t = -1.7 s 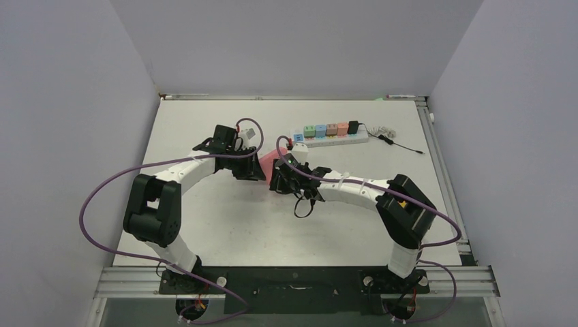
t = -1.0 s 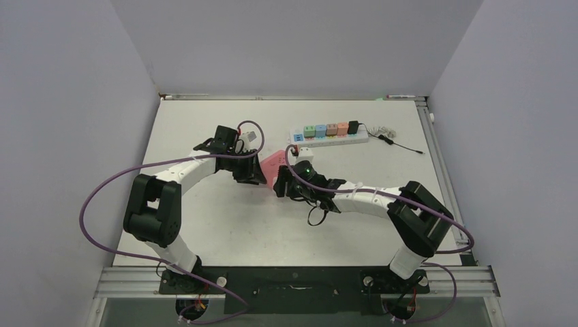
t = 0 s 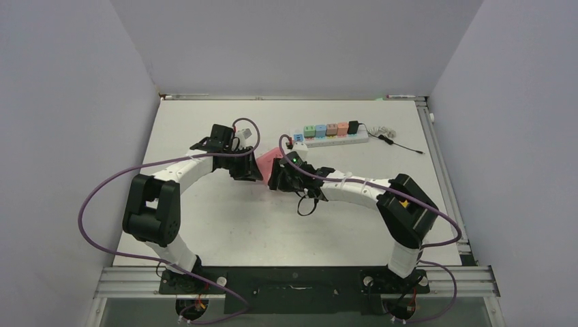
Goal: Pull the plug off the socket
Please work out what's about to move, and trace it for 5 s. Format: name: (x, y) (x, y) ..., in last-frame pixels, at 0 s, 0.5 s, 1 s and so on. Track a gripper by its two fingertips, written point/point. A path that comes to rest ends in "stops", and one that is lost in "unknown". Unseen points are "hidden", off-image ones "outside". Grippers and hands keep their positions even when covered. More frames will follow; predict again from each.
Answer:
pink triangular socket: (270, 165) (269, 164) (268, 171) (265, 171) (265, 168) (260, 164) (258, 168) stops
white cube plug: hidden hidden (276, 186) (274, 184) (272, 182) (266, 179) (266, 181) (264, 182) (266, 182) stops
robot's left gripper: (258, 179)/(263, 179) (260, 179)/(261, 179) (248, 166)/(264, 165) (248, 167)/(264, 166) (243, 168)/(262, 166) (250, 167)/(261, 165) (253, 169)/(258, 168) (253, 170)/(257, 170) (253, 169)/(258, 168) stops
robot's right gripper: (269, 184)/(283, 185) (267, 182)/(281, 184) (272, 191)/(285, 191) (268, 185)/(280, 187) (266, 181)/(277, 185) (261, 176)/(270, 182) (260, 178)/(269, 184) (258, 178)/(268, 185) (259, 177)/(270, 183) (266, 178)/(276, 184) (265, 177)/(276, 183)

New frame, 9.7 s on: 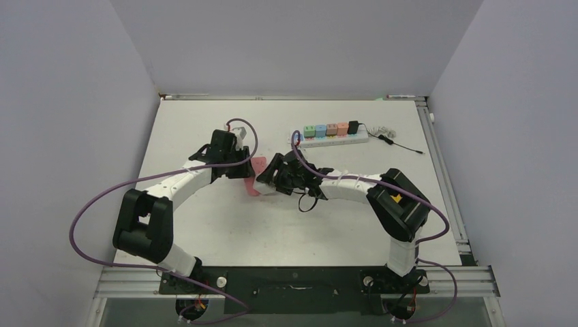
pink triangular socket: (255, 173) (254, 172) (255, 173) (257, 173) (253, 171) (246, 170) (236, 169) (227, 168) (220, 168) (219, 168) (214, 169)
white cube plug: (264, 185) (263, 183) (264, 184) (267, 184) (273, 184) (281, 183) (319, 186) (359, 189) (385, 192) stops
robot's left gripper: (250, 175)/(255, 175) (249, 173)/(254, 172) (248, 174)/(253, 173) (252, 175)/(256, 174) (252, 175)/(256, 174) (241, 172)/(245, 171) (222, 163)/(227, 161) (215, 169)/(219, 166) (216, 170)/(222, 166) (210, 174)/(225, 165) (192, 174)/(212, 164)
robot's right gripper: (258, 179)/(269, 186) (258, 177)/(268, 183) (259, 179)/(269, 185) (264, 181)/(274, 186) (265, 180)/(275, 185) (274, 181)/(286, 185) (321, 173)/(332, 180) (372, 179)/(382, 189) (377, 183)/(387, 194) (380, 184)/(392, 196) (385, 168)/(403, 186)

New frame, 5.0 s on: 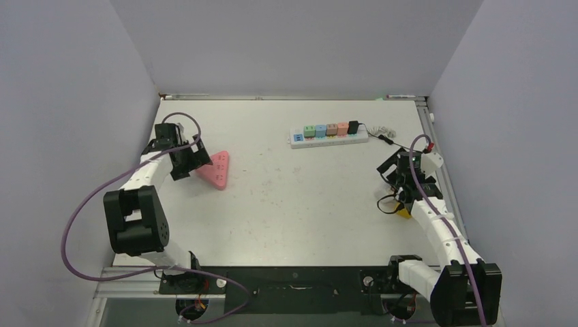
white power strip with coloured cubes: (329, 136) (329, 136) (329, 136) (329, 136) (328, 137) (325, 145) (322, 153) (315, 172) (306, 196) (302, 209) (302, 209)
black adapter plug with cable: (353, 127) (353, 127) (353, 127) (353, 127) (352, 128) (345, 129) (338, 131) (323, 148) (303, 172) (292, 184) (291, 183)
robot's left gripper: (191, 174)/(212, 163) (210, 153)/(232, 148) (215, 138)/(237, 133) (217, 139)/(239, 135) (218, 139)/(240, 135) (219, 139)/(241, 135) (224, 141)/(244, 136) (229, 145)/(249, 140) (244, 158)/(262, 151) (259, 168)/(277, 161) (261, 167)/(274, 162)
robot's right gripper: (385, 168)/(403, 186) (353, 135)/(375, 148) (344, 129)/(361, 144) (343, 120)/(357, 135) (346, 118)/(357, 132) (347, 121)/(353, 128) (338, 126)/(344, 130) (295, 156)/(302, 156) (285, 181)/(291, 178) (286, 188)/(301, 180) (286, 180)/(293, 176)

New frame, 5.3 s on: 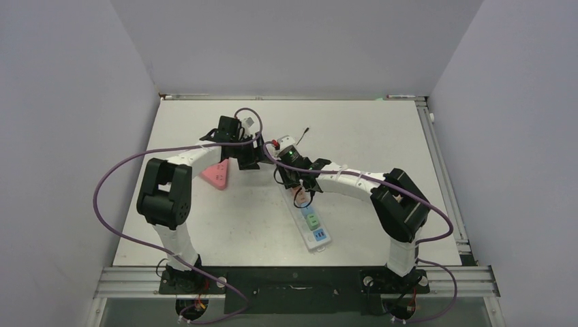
robot's left gripper: (262, 167)/(274, 162) (265, 172)/(277, 168) (269, 175)/(276, 173) (273, 173)/(273, 173) stops
robot's right gripper: (286, 180)/(291, 177) (284, 183)/(289, 180) (279, 187)/(284, 184) (278, 187)/(283, 184) (280, 184)/(285, 182) (279, 188)/(284, 185) (277, 189)/(282, 186) (281, 185)/(286, 183) (281, 185)/(286, 183) (275, 185)/(280, 182) (276, 187)/(281, 184)

